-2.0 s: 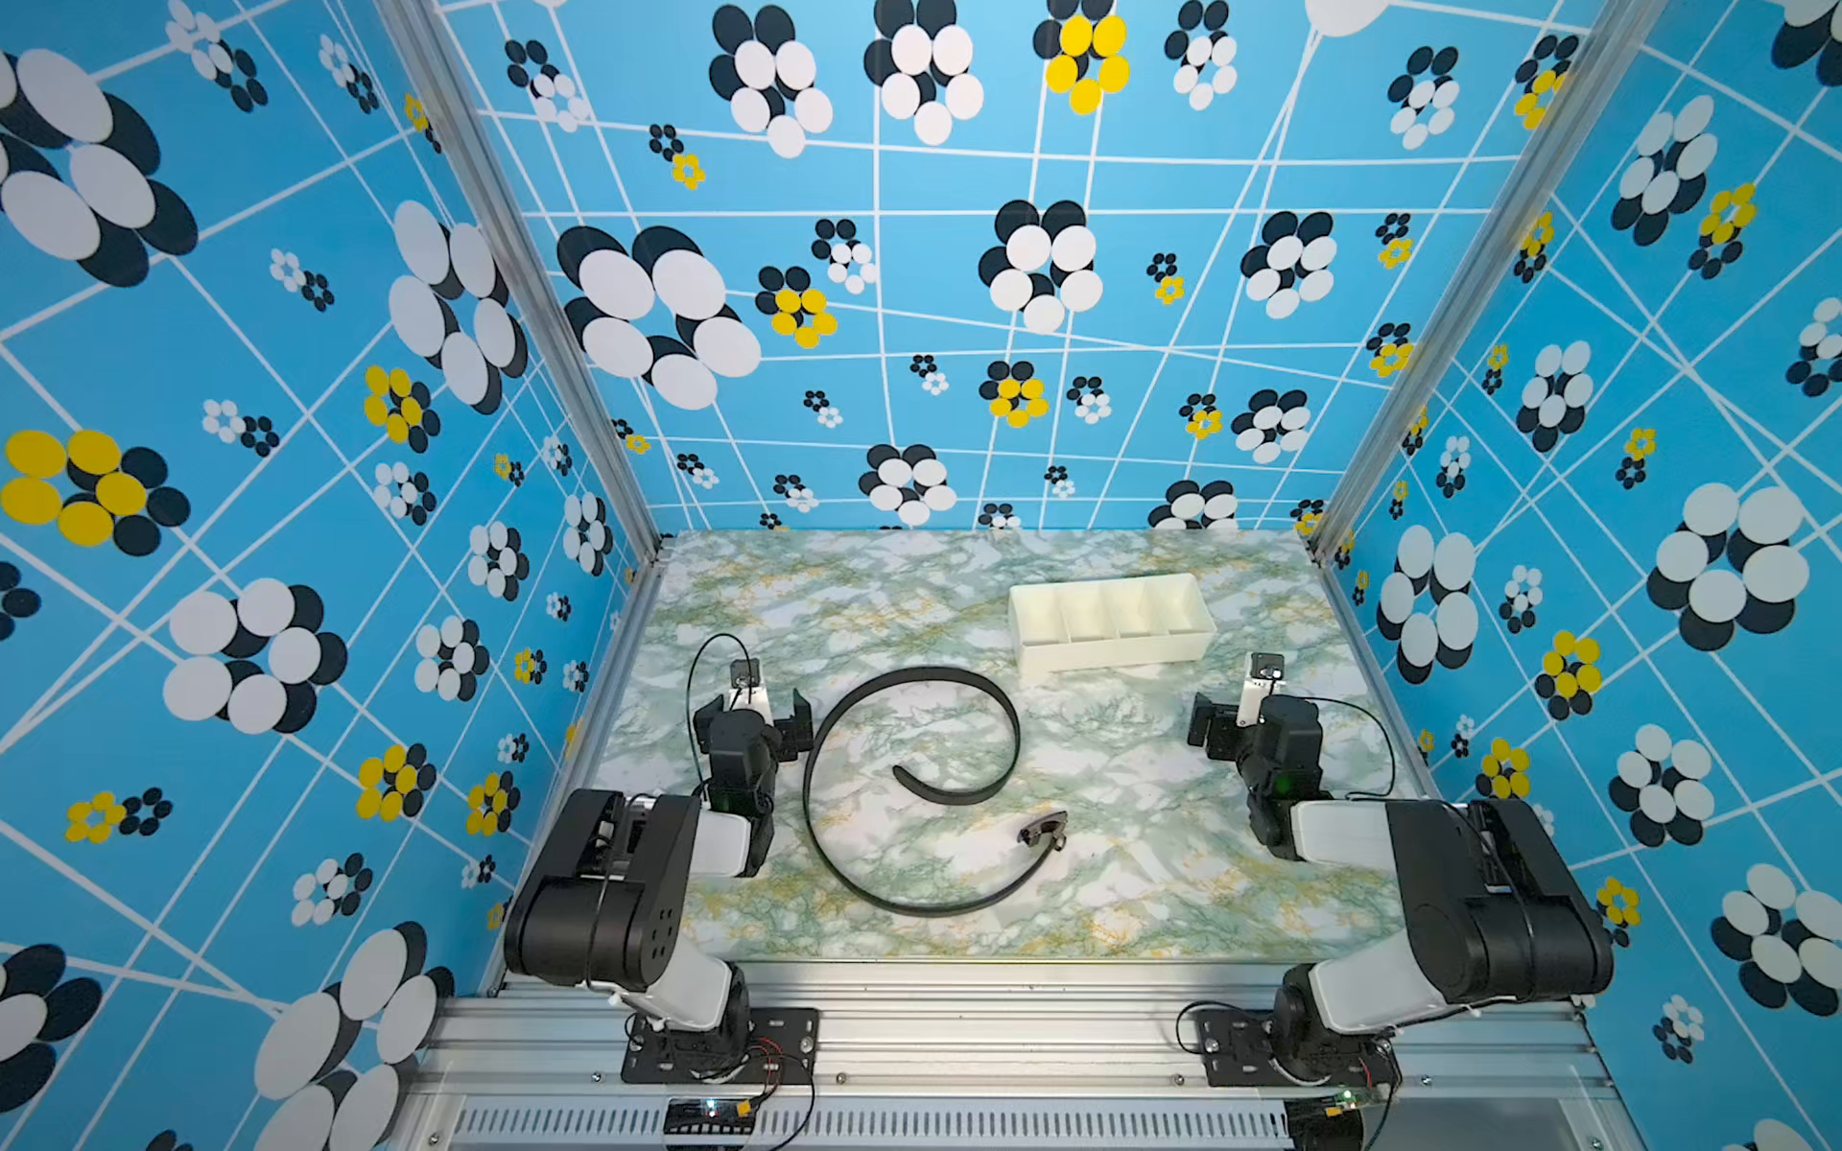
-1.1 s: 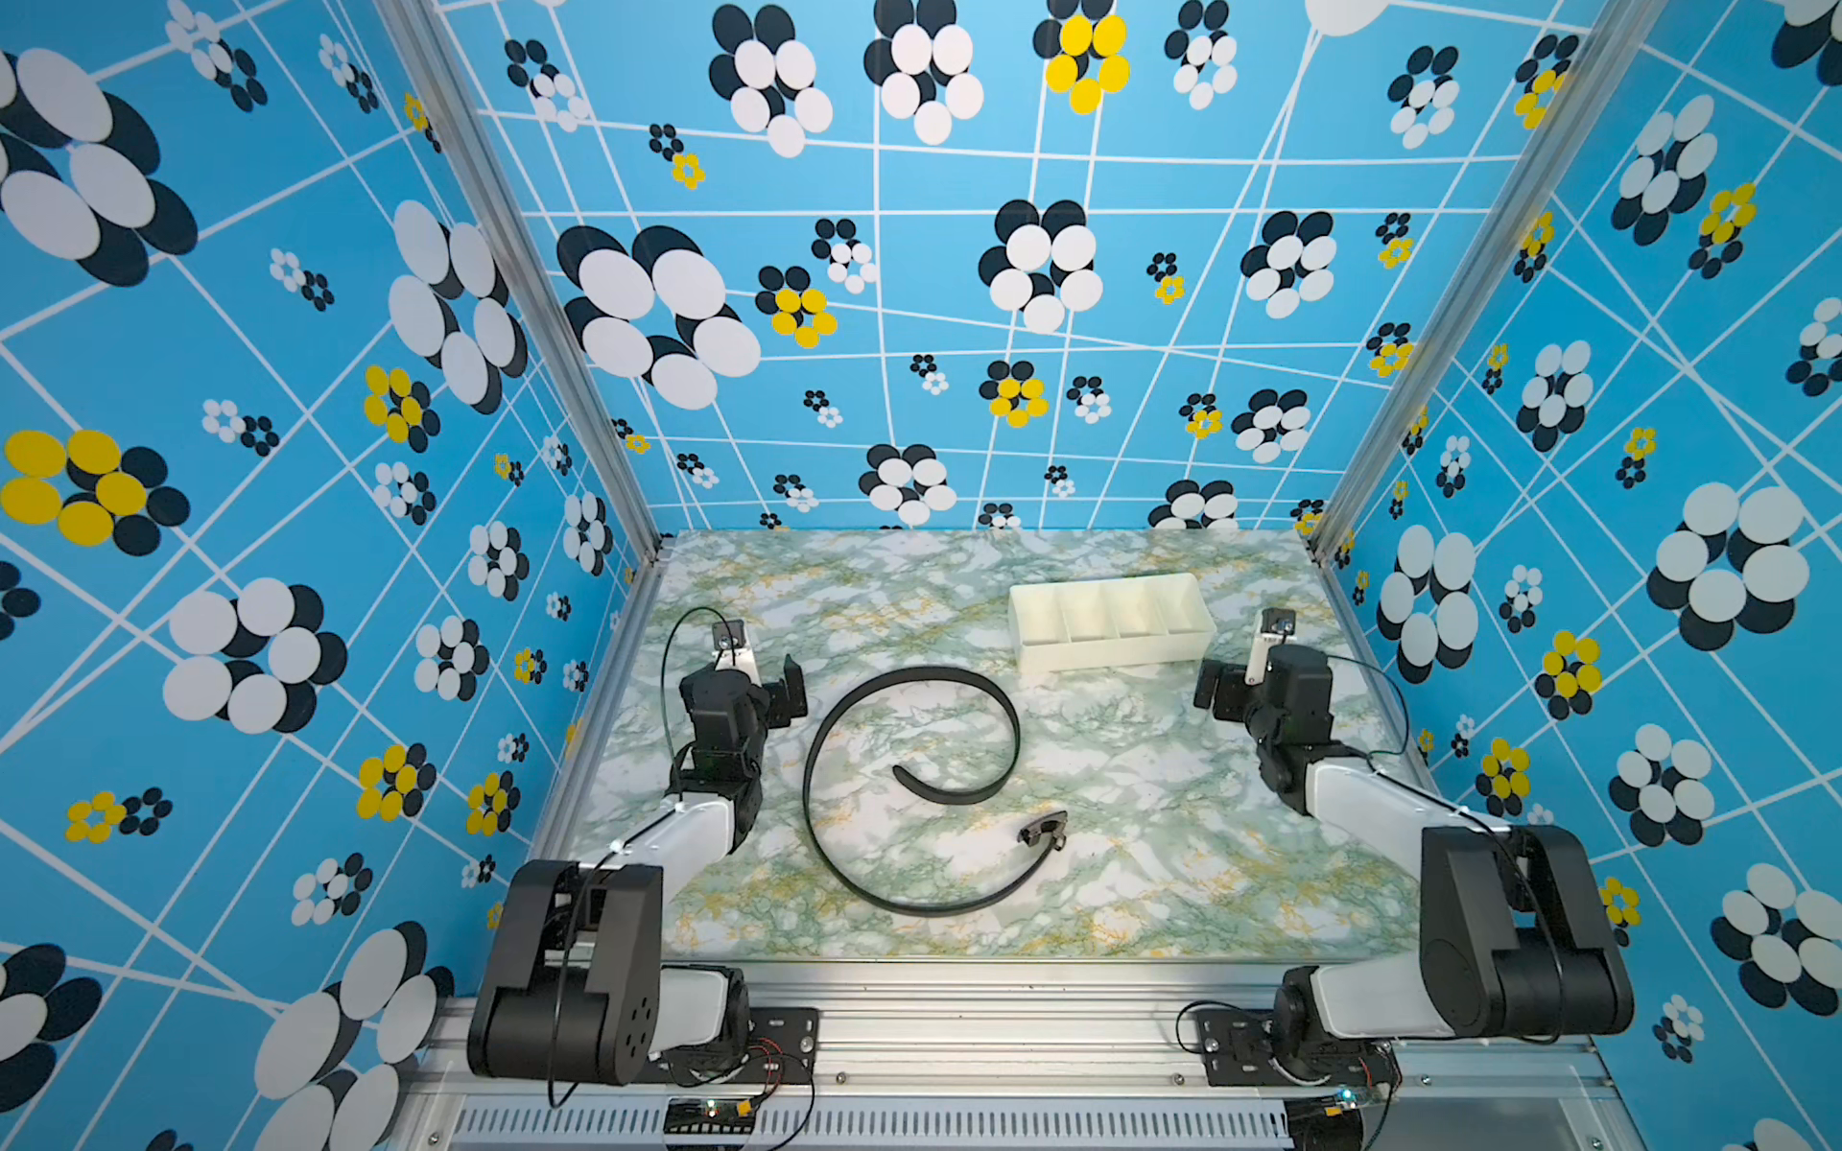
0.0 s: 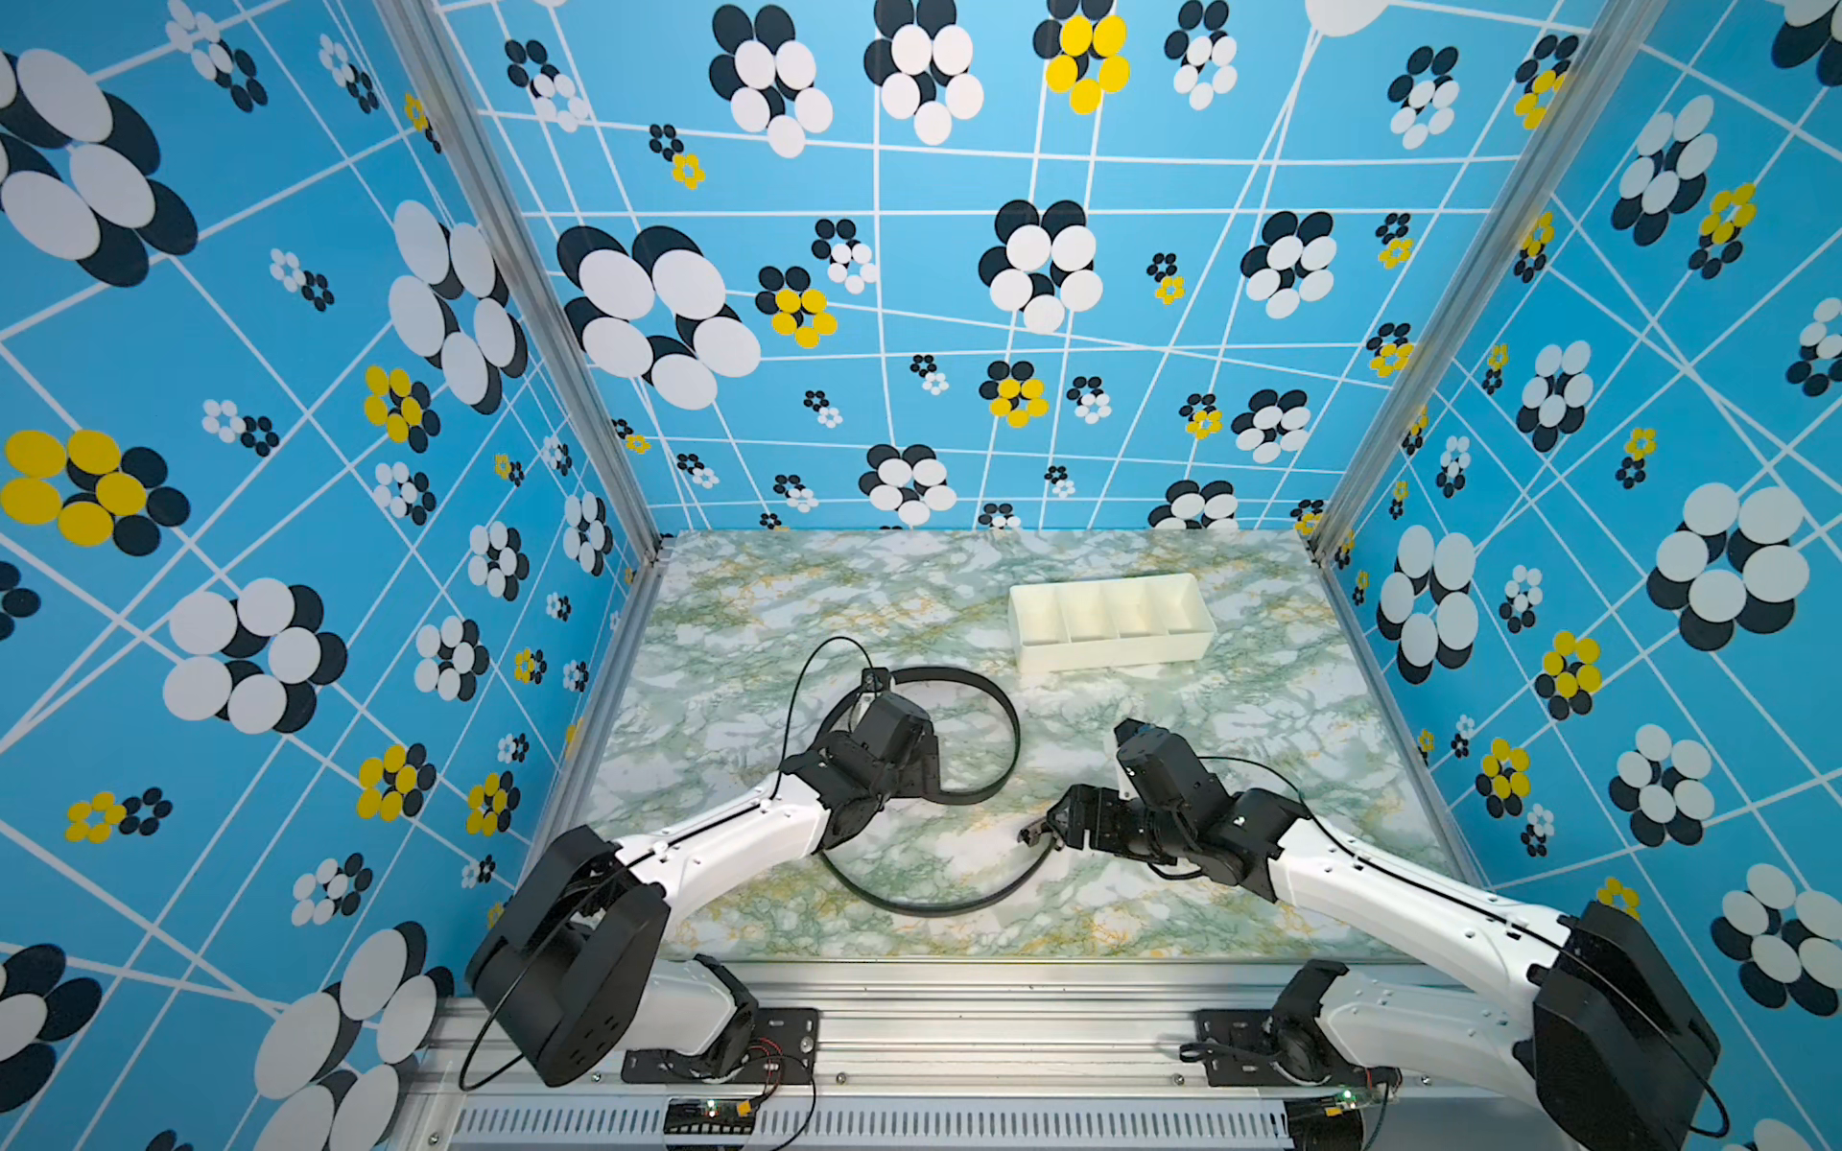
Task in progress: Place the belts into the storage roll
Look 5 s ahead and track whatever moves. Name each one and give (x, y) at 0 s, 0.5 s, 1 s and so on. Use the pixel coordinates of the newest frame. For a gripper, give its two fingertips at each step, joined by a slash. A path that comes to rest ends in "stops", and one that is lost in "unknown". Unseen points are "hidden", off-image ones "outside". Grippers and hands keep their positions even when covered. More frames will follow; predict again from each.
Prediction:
black belt with metal buckle: (927, 791) (927, 791) (927, 791) (926, 800) (924, 803) (926, 803) (943, 806) (965, 804) stops
robot's left gripper: (864, 754)/(928, 753) (906, 779)/(962, 767) (929, 786)/(959, 778) (909, 780)/(926, 777) (884, 781)/(902, 779) (884, 781)/(902, 779) (877, 790)/(892, 792) (873, 795)/(888, 801) (889, 792)/(901, 800) (902, 793)/(914, 802) (913, 785)/(926, 793)
robot's right gripper: (1050, 818)/(1103, 829) (1033, 829)/(1084, 849) (1029, 820)/(1063, 835) (1018, 808)/(1049, 820) (1015, 827)/(1057, 838) (1021, 848)/(1046, 854) (1060, 826)/(1061, 827) (1121, 802)/(1122, 802) (1114, 783)/(1116, 783) (1046, 742)/(1070, 749) (1025, 754)/(1053, 764)

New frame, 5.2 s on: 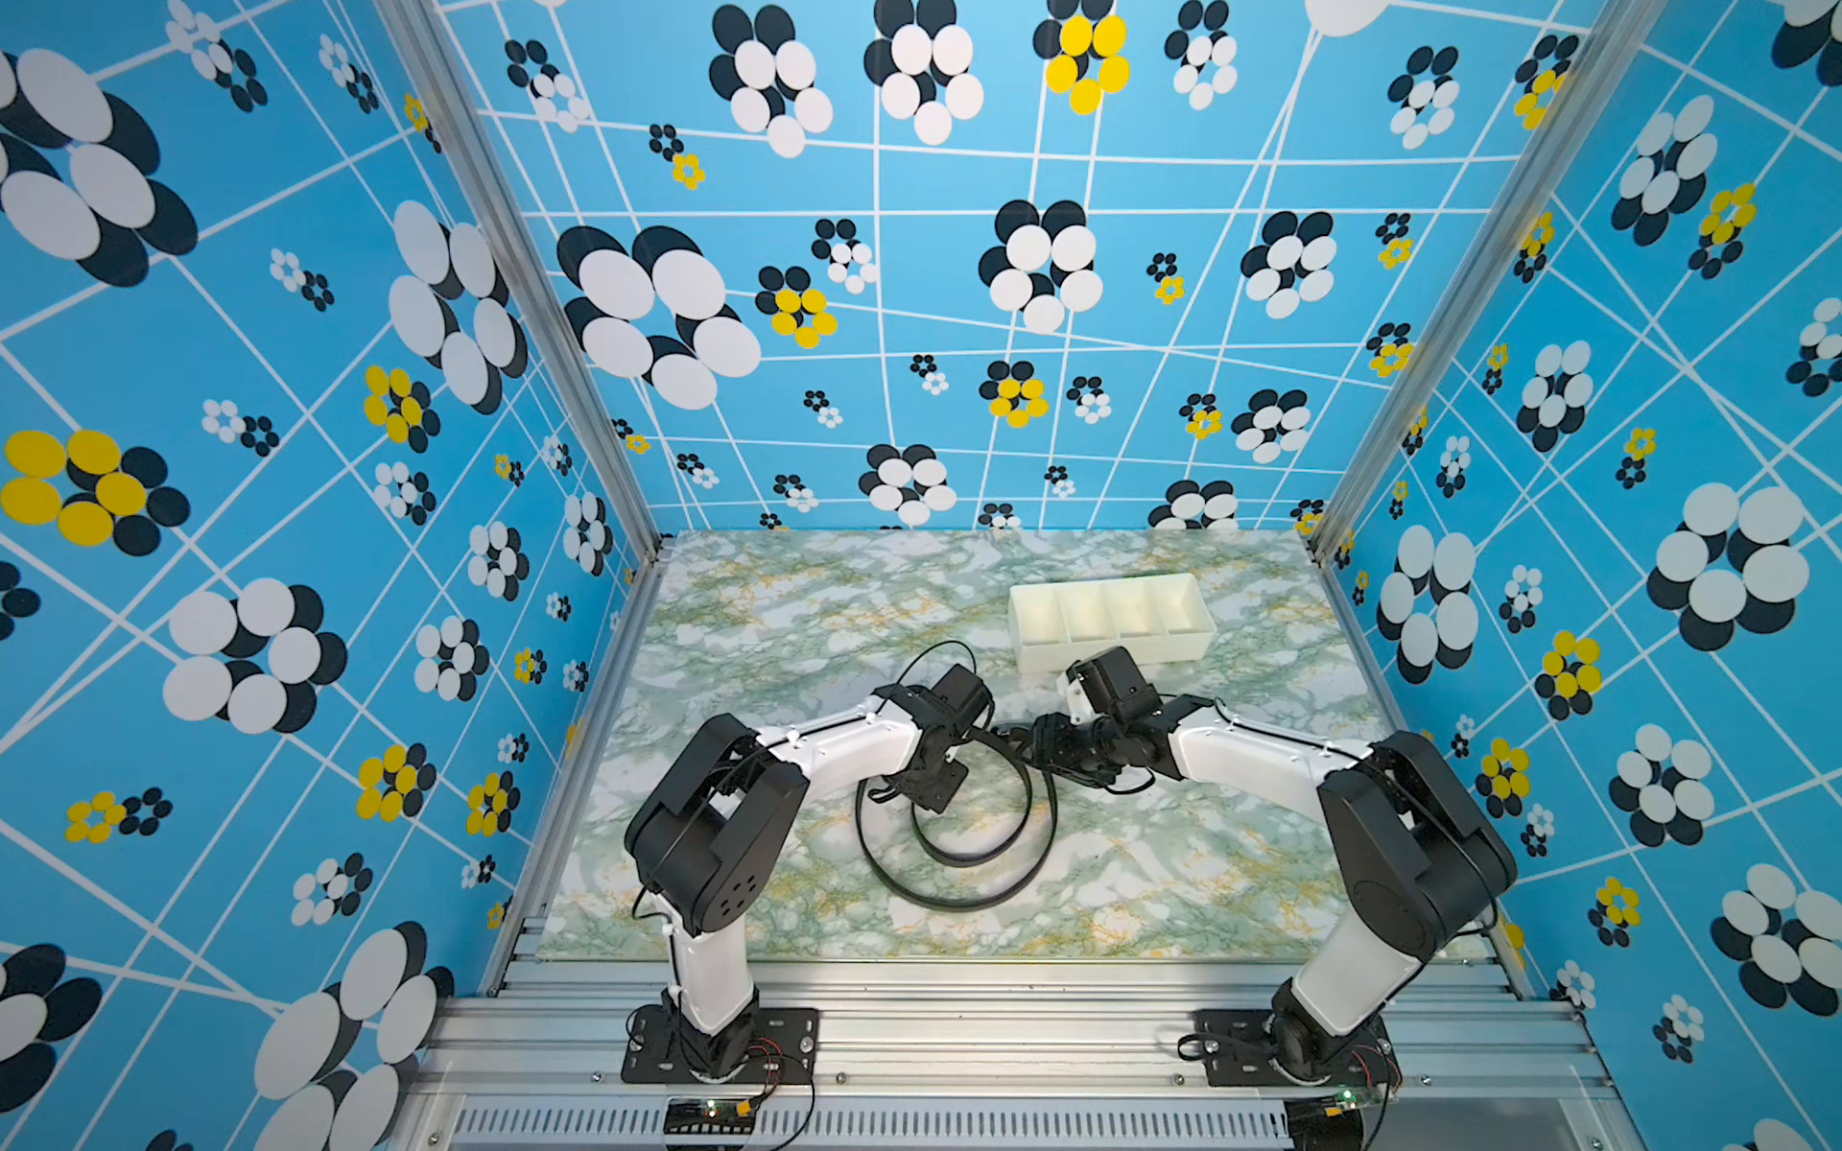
robot's left gripper: (917, 783)/(929, 792) (918, 760)/(947, 778) (866, 788)/(911, 793) (875, 853)/(907, 833) (875, 859)/(901, 836) (886, 846)/(908, 829) (887, 833)/(914, 810) (904, 834)/(910, 831) (919, 807)/(922, 807) (916, 798)/(919, 799) (915, 790)/(918, 792)

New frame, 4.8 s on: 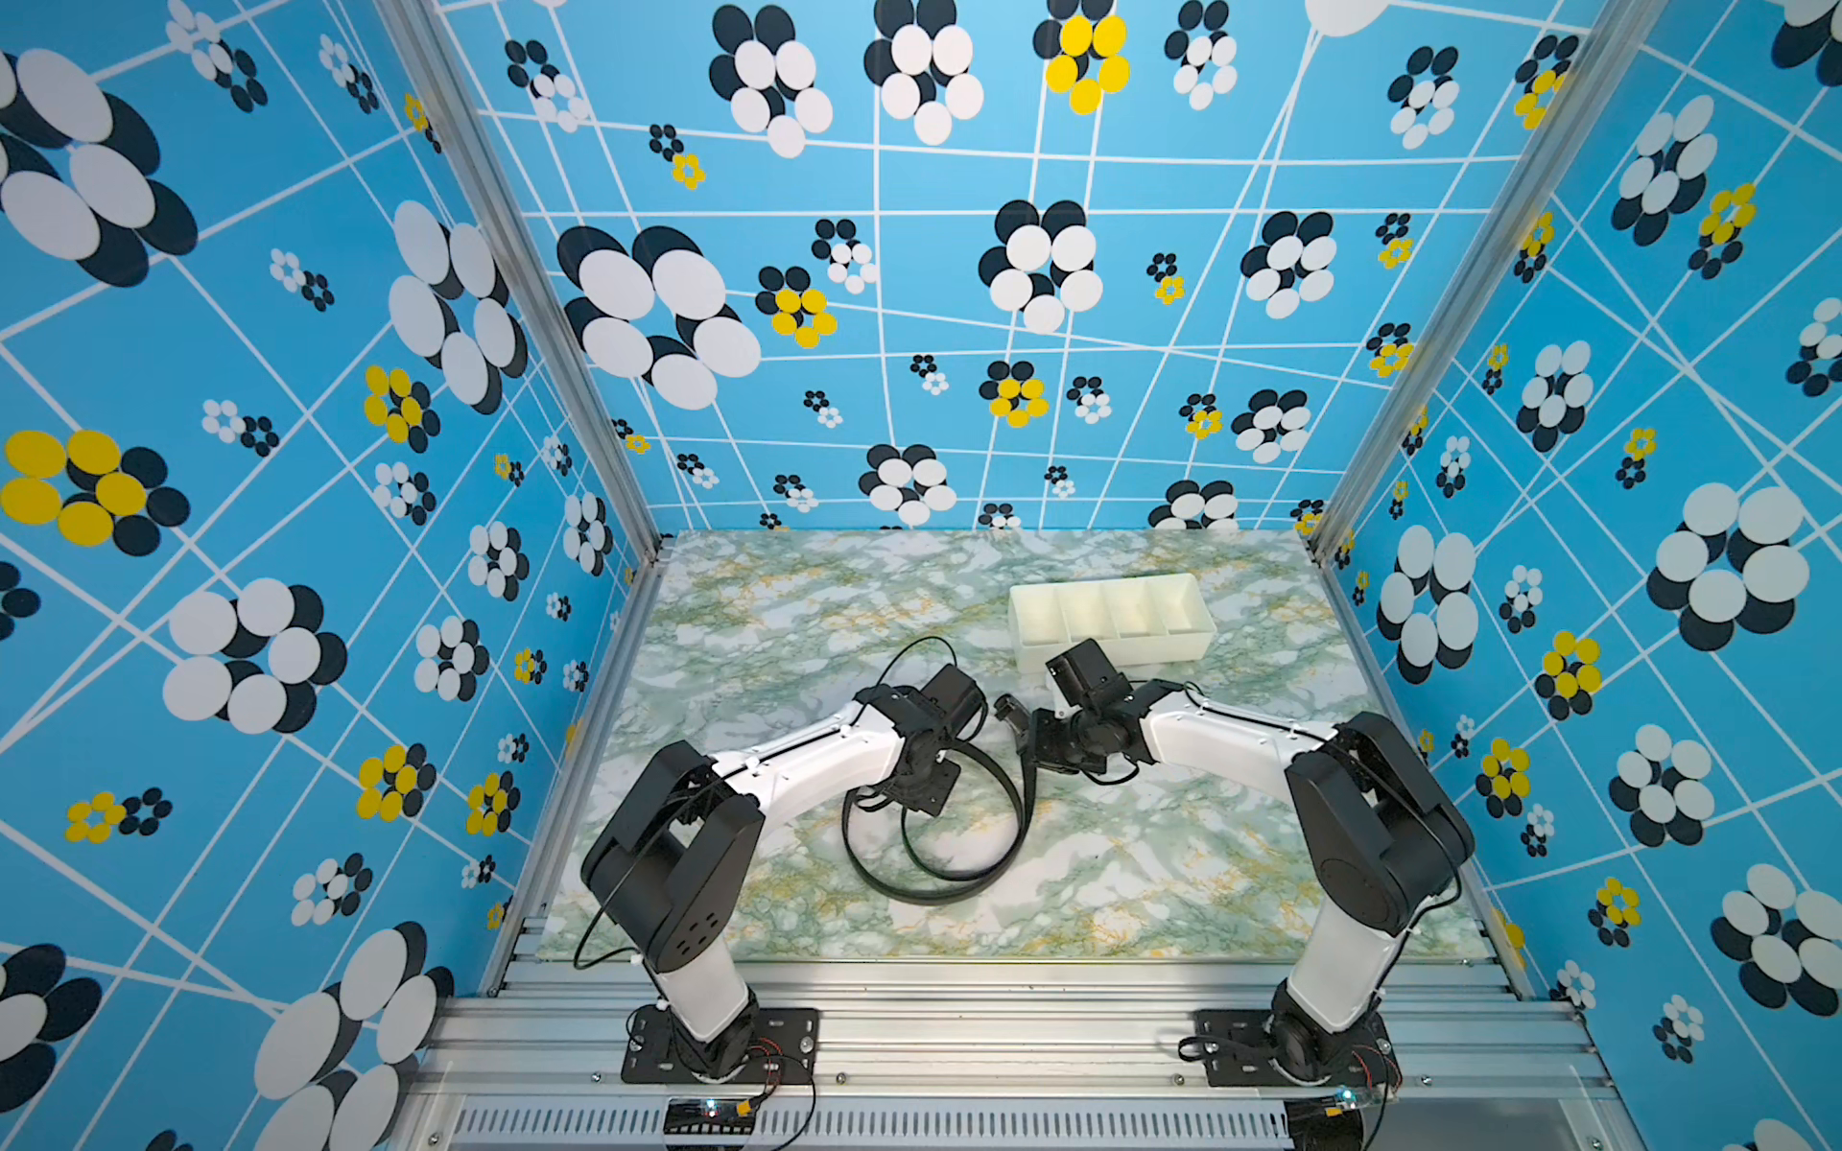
black belt with metal buckle: (944, 806) (961, 804) (995, 808) (994, 814) (993, 817) (993, 817) (993, 817) (1002, 804) (1018, 792) (1018, 791) (1000, 800)
robot's left gripper: (914, 791)/(916, 792) (915, 793)/(917, 794) (918, 808)/(921, 810) (914, 760)/(936, 779) (888, 776)/(929, 786) (887, 850)/(930, 838) (895, 853)/(919, 842) (898, 816)/(920, 816) (890, 809)/(912, 811) (894, 802)/(909, 807) (910, 785)/(923, 796)
robot's right gripper: (1032, 756)/(1032, 756) (1080, 739)/(1080, 739) (1159, 744)/(1160, 744) (1122, 758)/(1122, 758) (1119, 757)/(1119, 757) (1114, 760)/(1114, 760) (1113, 759)/(1113, 759) (1123, 753)/(1124, 753) (1177, 749)/(1178, 749) (1179, 752)/(1179, 753) (1086, 721)/(1086, 721)

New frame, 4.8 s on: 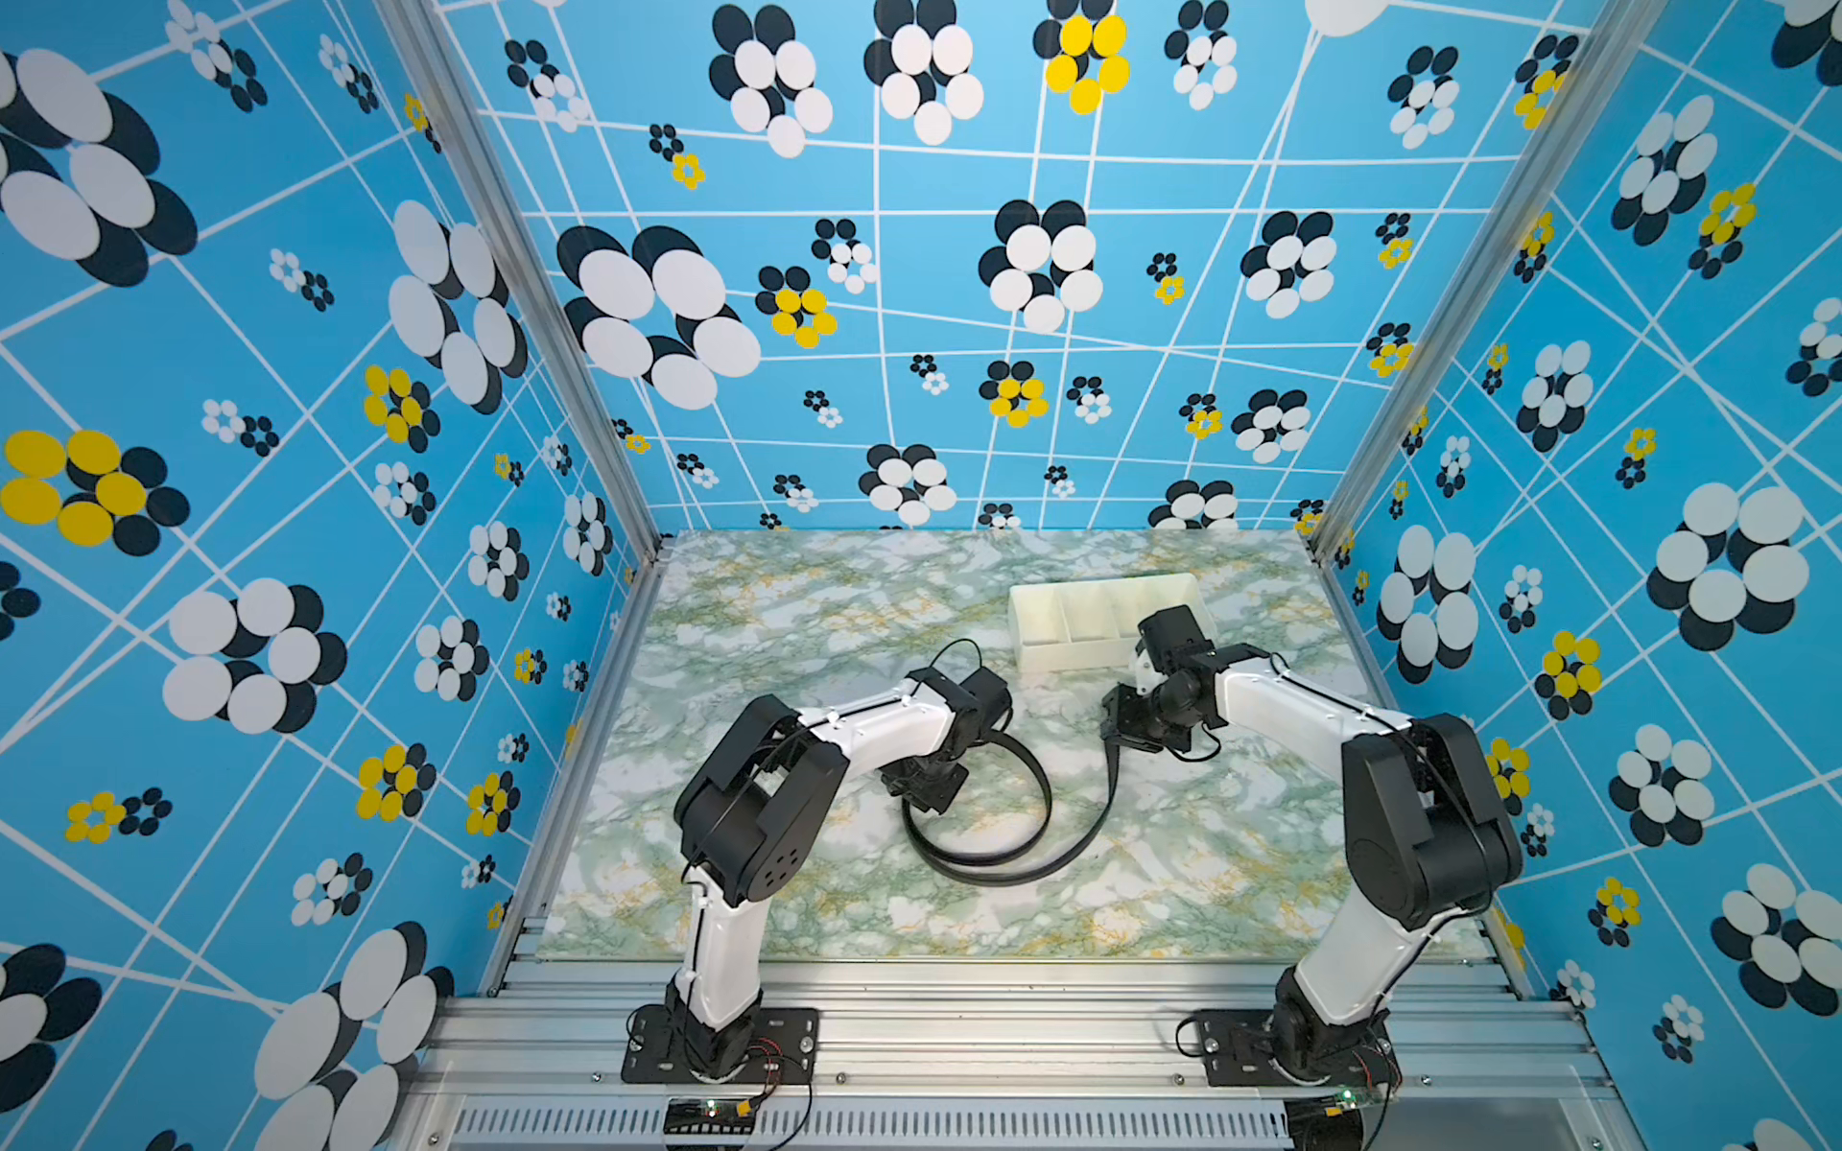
robot's left gripper: (901, 791)/(915, 800) (923, 773)/(935, 785) (953, 747)/(965, 757) (932, 719)/(952, 730) (887, 749)/(925, 752) (886, 836)/(921, 816) (908, 828)/(924, 818) (908, 812)/(917, 809) (904, 805)/(913, 802) stops
robot's right gripper: (1115, 739)/(1115, 739) (1057, 735)/(1081, 743) (1033, 746)/(1057, 751) (1043, 758)/(1066, 761) (1045, 765)/(1065, 766) (1043, 768)/(1062, 770) (1046, 774)/(1065, 776) (1051, 754)/(1072, 756) (1057, 767)/(1076, 769) (1074, 769)/(1075, 769) (1114, 774)/(1114, 774)

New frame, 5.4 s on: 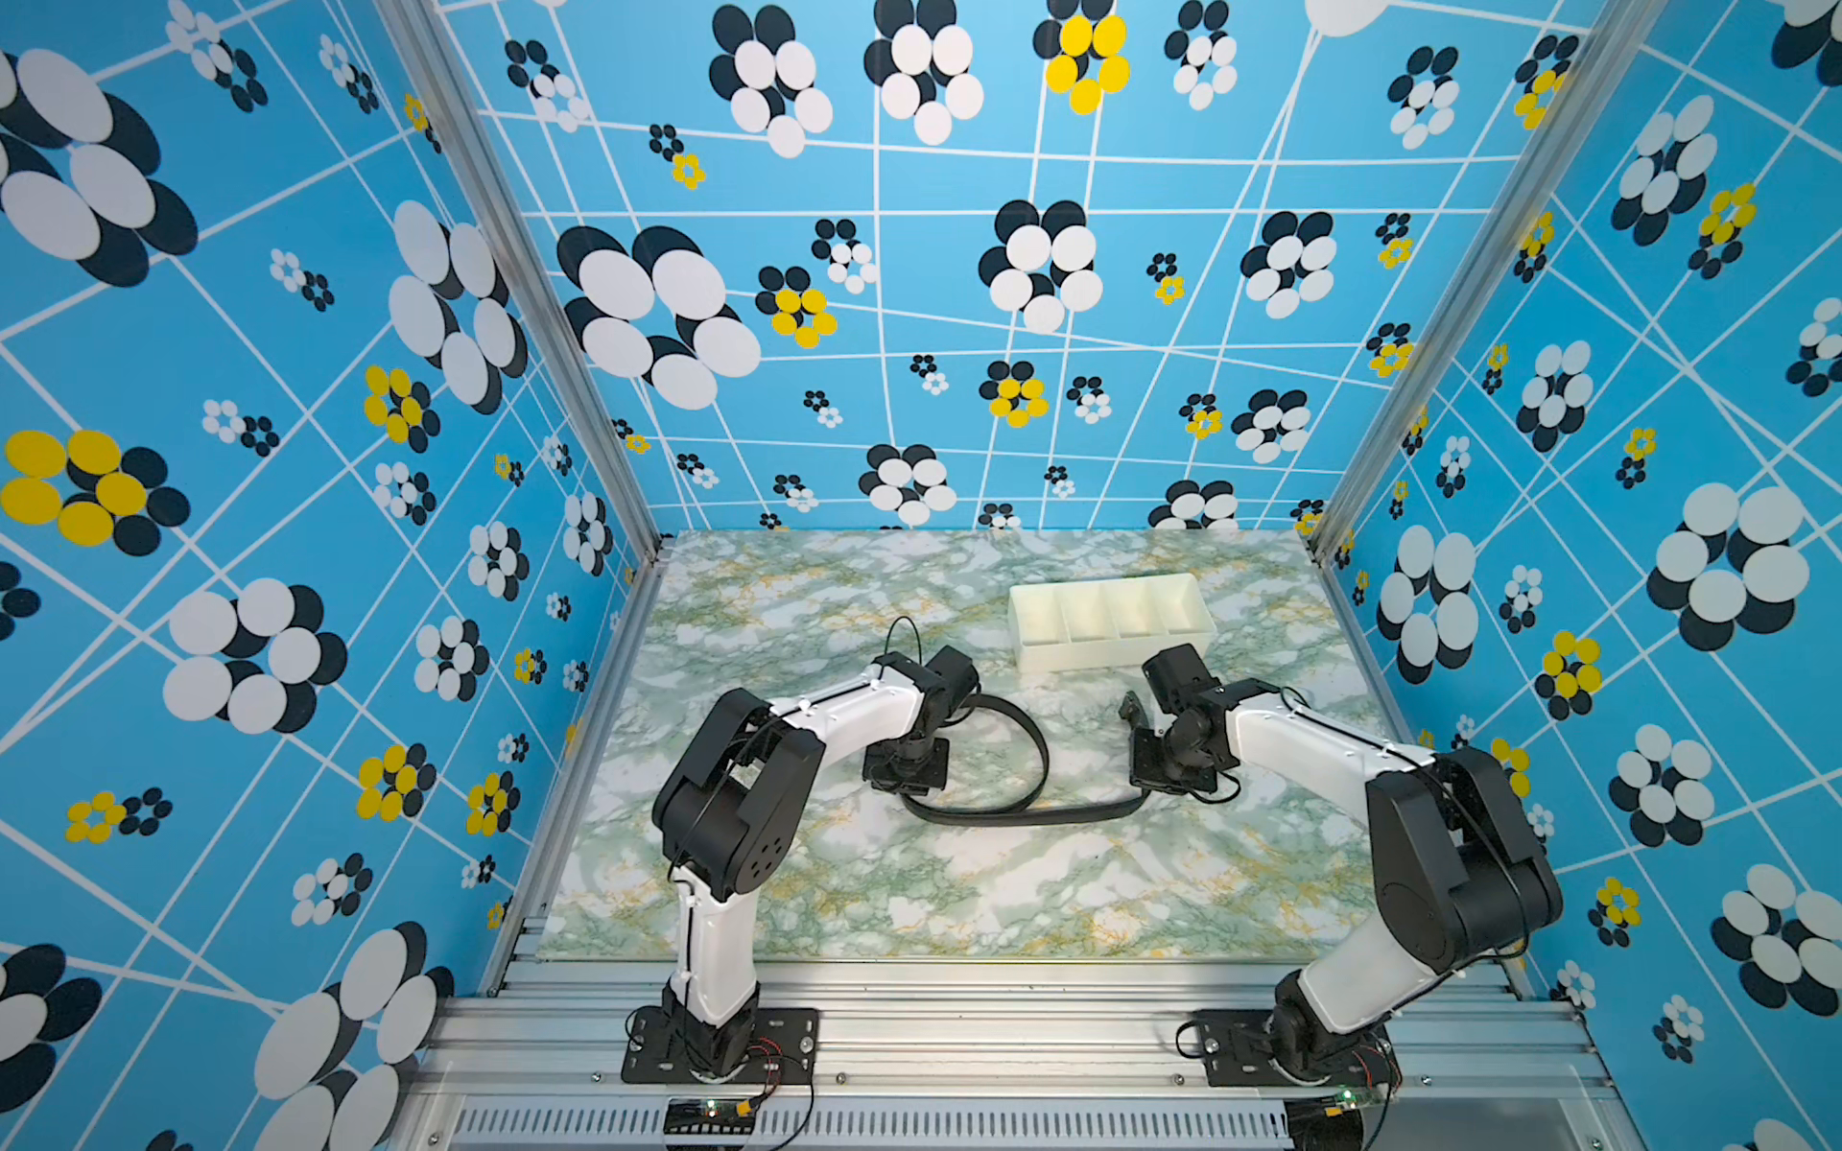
black belt with metal buckle: (1010, 763) (1018, 767) (1026, 771) (1027, 773) (1021, 777) (1020, 792) stops
robot's left gripper: (896, 790)/(908, 792) (896, 790)/(908, 791) (891, 786)/(903, 787) (896, 784)/(904, 785) (923, 774)/(928, 778) (945, 771)/(951, 777) (965, 773)/(971, 779) (982, 772)/(988, 779) (986, 750)/(997, 762) (968, 715)/(992, 729) (903, 799)/(942, 794)
robot's right gripper: (1148, 781)/(1149, 782) (1164, 790)/(1165, 790) (1198, 803)/(1199, 803) (1201, 797)/(1202, 798) (1148, 738)/(1149, 738) (1099, 747)/(1130, 760) (1082, 770)/(1113, 785) (1061, 778)/(1089, 785) (1075, 785)/(1080, 786) stops

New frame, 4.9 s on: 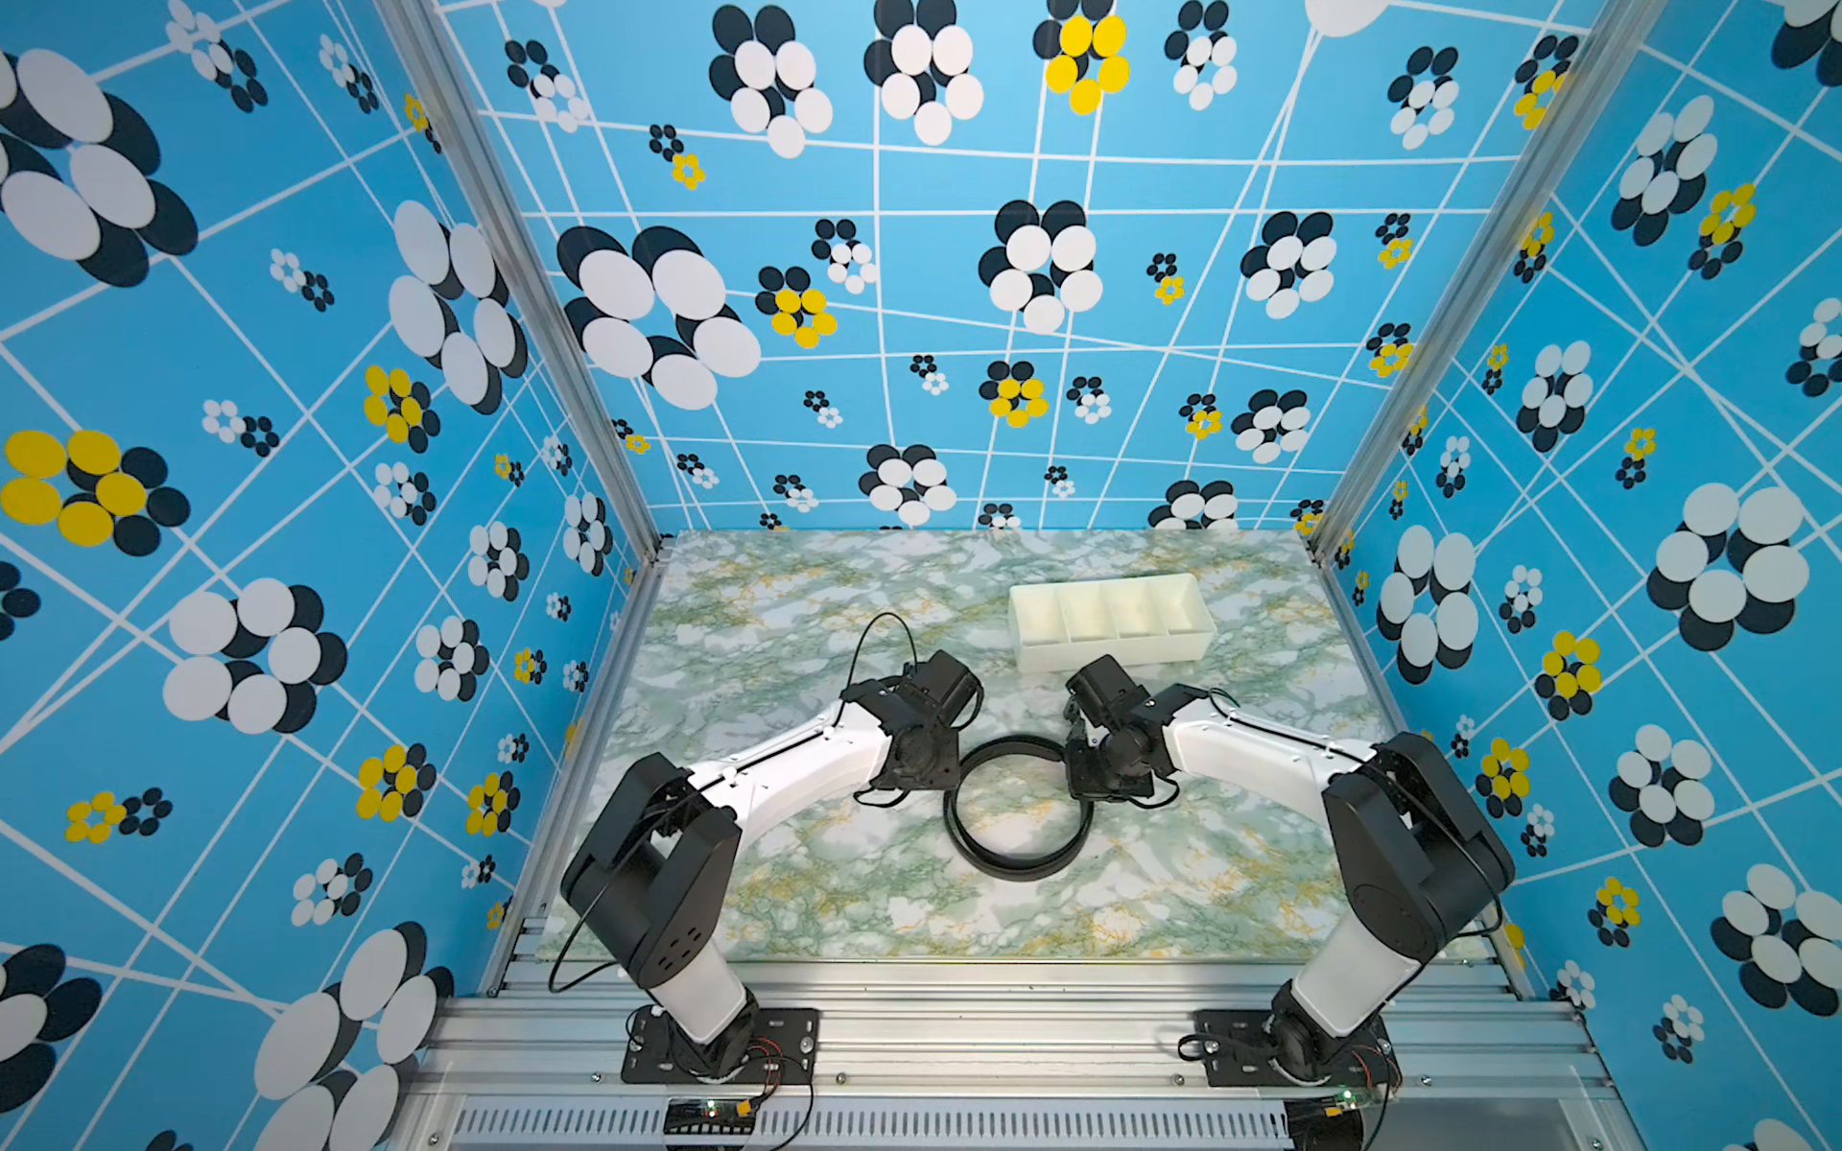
black belt with metal buckle: (1019, 803) (1019, 806) (1019, 806) (1019, 805) (1022, 803) (1022, 803) (1025, 797) (1033, 788) (1048, 785) stops
robot's left gripper: (908, 771)/(945, 770) (911, 807)/(948, 791) (932, 822)/(962, 808) (939, 813)/(960, 808) (940, 811)/(960, 809) (942, 808)/(962, 807) (928, 793)/(947, 792) (920, 781)/(938, 782) (918, 777)/(937, 779) (913, 766)/(932, 767) (912, 758)/(929, 760)
robot's right gripper: (1080, 789)/(1085, 789) (1082, 796)/(1087, 797) (1080, 796)/(1085, 797) (1067, 774)/(1107, 782) (1084, 774)/(1112, 780) (1091, 779)/(1104, 782) (1114, 780)/(1115, 780) (1158, 799)/(1158, 799) (1210, 807)/(1211, 807) (1250, 816)/(1251, 817) (1252, 818)/(1253, 819)

